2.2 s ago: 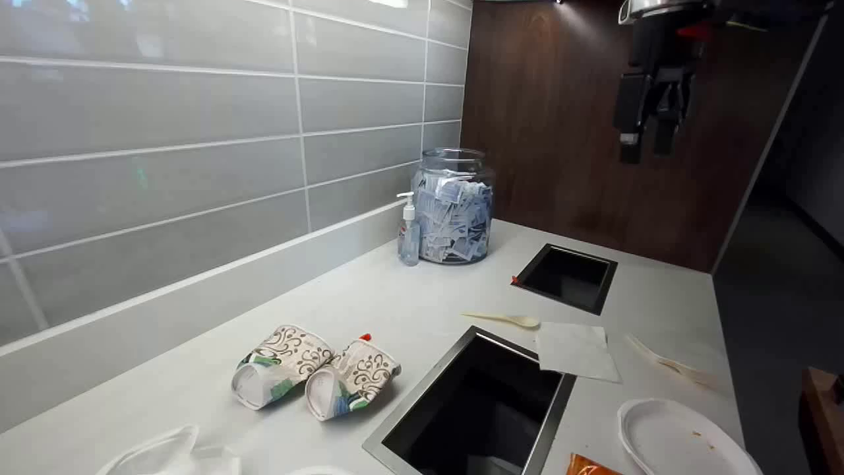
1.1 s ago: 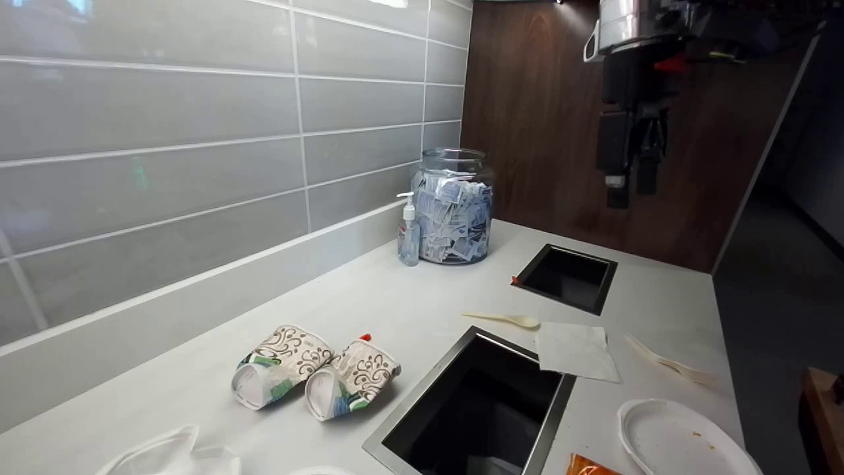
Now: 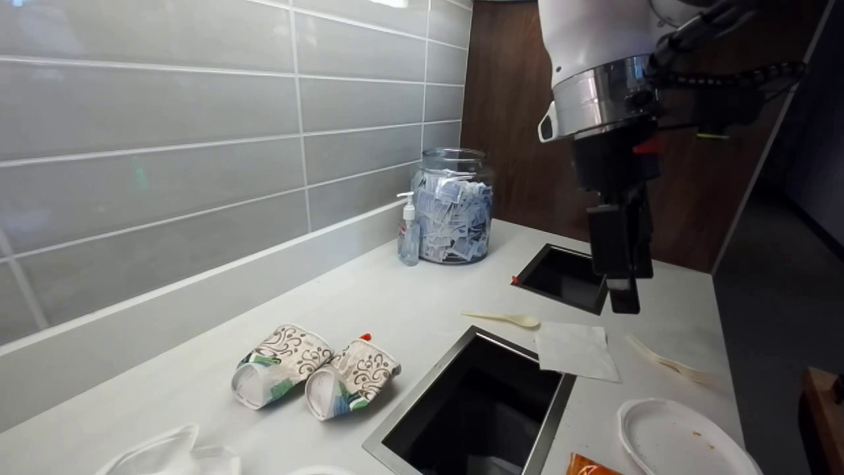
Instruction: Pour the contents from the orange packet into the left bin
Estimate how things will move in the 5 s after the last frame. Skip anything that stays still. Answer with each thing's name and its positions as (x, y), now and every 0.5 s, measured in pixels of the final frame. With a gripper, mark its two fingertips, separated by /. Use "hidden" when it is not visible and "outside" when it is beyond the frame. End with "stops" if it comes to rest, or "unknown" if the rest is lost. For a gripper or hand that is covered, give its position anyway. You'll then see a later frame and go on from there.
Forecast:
gripper: (640, 277)/(626, 310) (650, 345)/(643, 401) (652, 407)/outside (665, 422)/outside (647, 440)/outside (643, 453)/outside (646, 460)/outside outside outside outside (633, 471)/outside

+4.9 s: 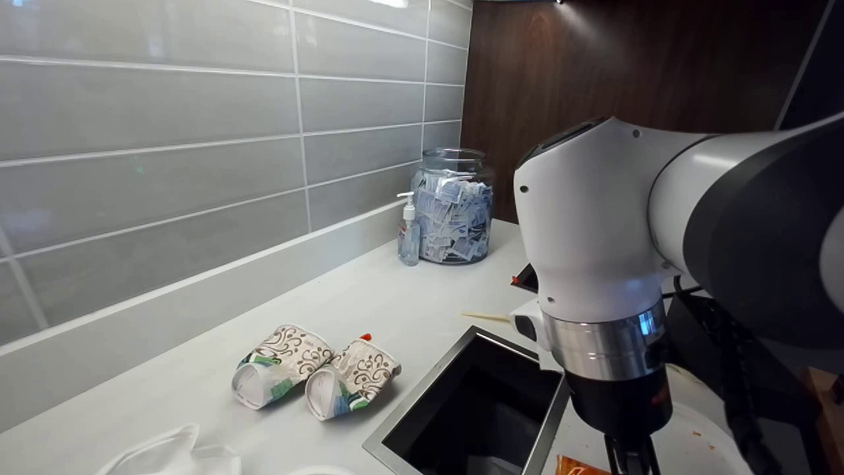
gripper: (633, 474)/outside (633, 474)/outside outside outside outside outside outside (617, 467)/outside (623, 444)/outside (611, 447)/outside outside

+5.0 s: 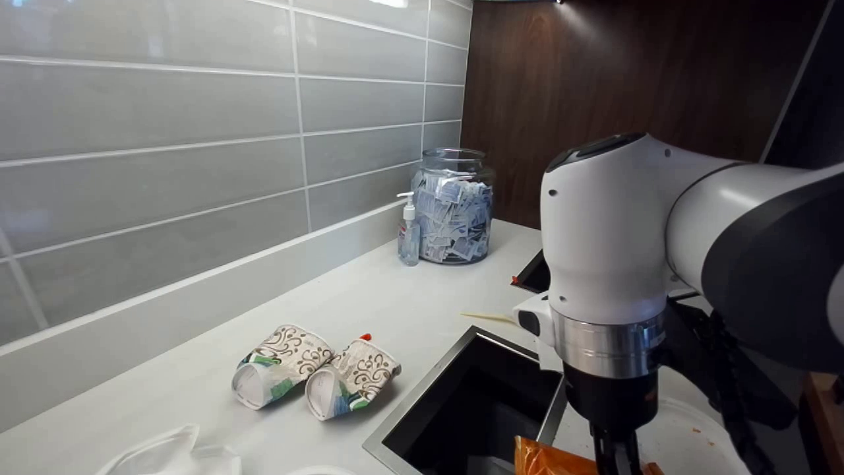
gripper: outside outside outside (579, 459)/(579, 459) (583, 437)/(583, 438) outside outside (626, 437)/outside (636, 457)/outside outside outside

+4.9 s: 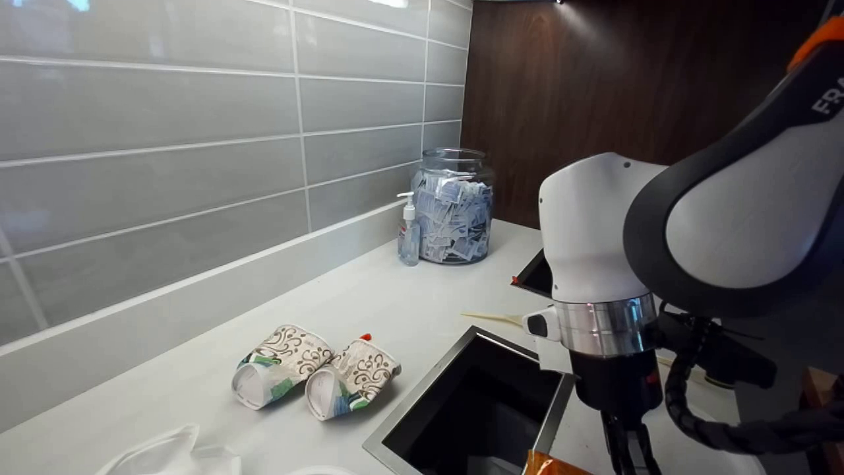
orange snack packet: (570, 472) (553, 470) (550, 458) (544, 442) (529, 419) (508, 390) (490, 362) (473, 336) (457, 309) (456, 294) (462, 285)
gripper: outside outside outside (600, 454)/(600, 454) (599, 453)/(599, 454) (558, 399)/(559, 399) (520, 351)/(520, 352) (492, 328)/(492, 328) (486, 313)/(486, 313) (492, 311)/(492, 312) (493, 297)/(493, 297)

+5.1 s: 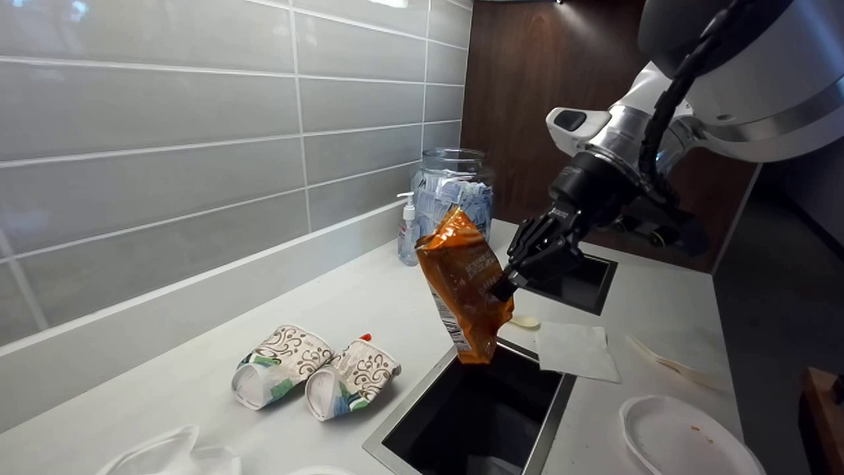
orange snack packet: (464, 282) (470, 283) (477, 293) (484, 292) (482, 284) (481, 284) (481, 286) (478, 280) (480, 278) (489, 288) (497, 297)
gripper: (497, 298)/(497, 299) (502, 299)/(502, 299) (507, 307)/(507, 307) (510, 305)/(510, 306) (509, 302)/(509, 302) (511, 301)/(511, 302) (514, 301)/(514, 301) (509, 289)/(509, 289) (508, 288)/(508, 289) (510, 295)/(510, 295) (521, 312)/(521, 312)

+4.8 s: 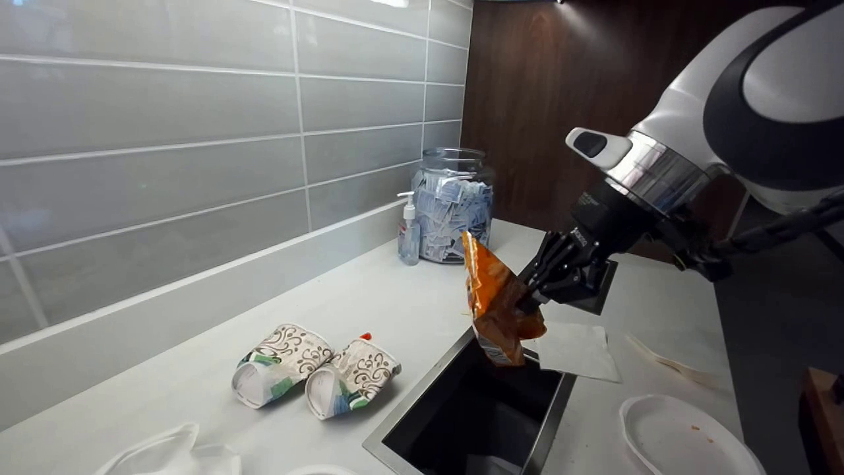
orange snack packet: (500, 302) (494, 290) (496, 296) (499, 304) (510, 311) (520, 320) (520, 318) (495, 315) (483, 310) (480, 307) hidden
gripper: (522, 310)/(522, 311) (513, 298)/(513, 298) (516, 303)/(516, 304) (522, 310)/(522, 310) (536, 312)/(536, 313) (549, 313)/(549, 314) (549, 307)/(549, 307) (525, 302)/(525, 303) (513, 296)/(513, 297) (509, 294)/(509, 294) (508, 288)/(511, 300)

